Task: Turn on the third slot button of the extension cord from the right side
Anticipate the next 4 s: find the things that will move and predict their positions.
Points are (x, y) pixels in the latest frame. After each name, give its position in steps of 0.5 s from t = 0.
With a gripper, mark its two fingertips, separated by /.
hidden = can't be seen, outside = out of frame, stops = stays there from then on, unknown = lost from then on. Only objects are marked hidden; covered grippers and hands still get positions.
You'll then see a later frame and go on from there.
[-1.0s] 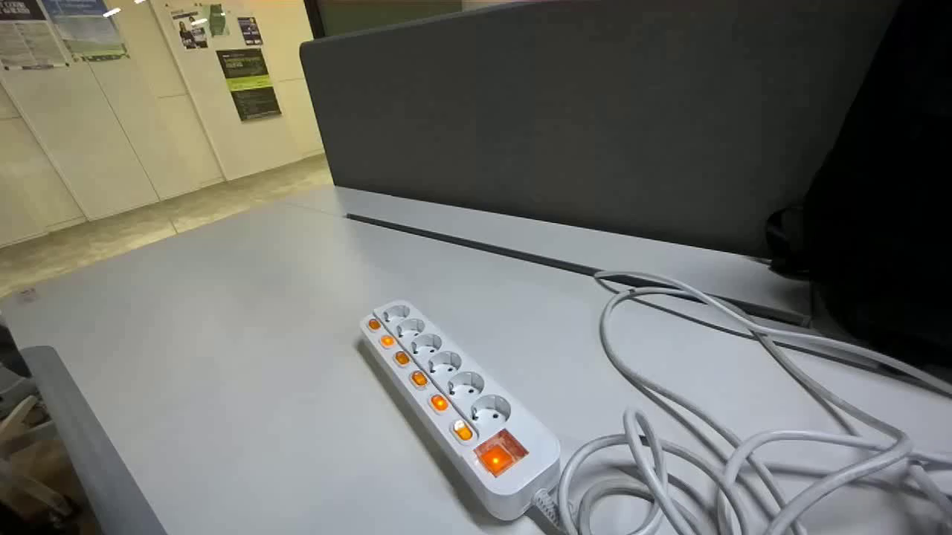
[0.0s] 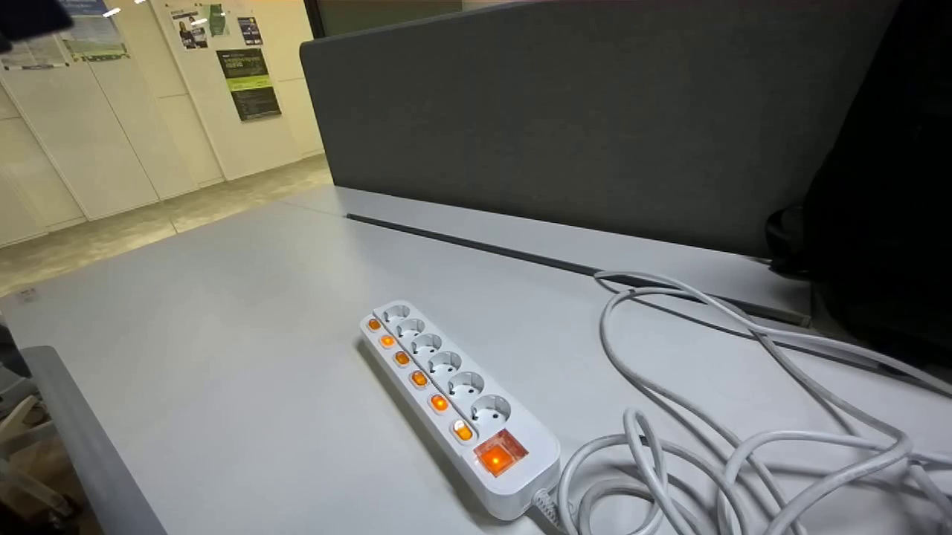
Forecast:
robot gripper: outside outside (231, 217)/(289, 223) (349, 282)/(363, 288) (364, 315)/(372, 309) (383, 348)/(393, 340) (410, 385)/(420, 378) (413, 380)/(422, 374) (415, 376)/(424, 370)

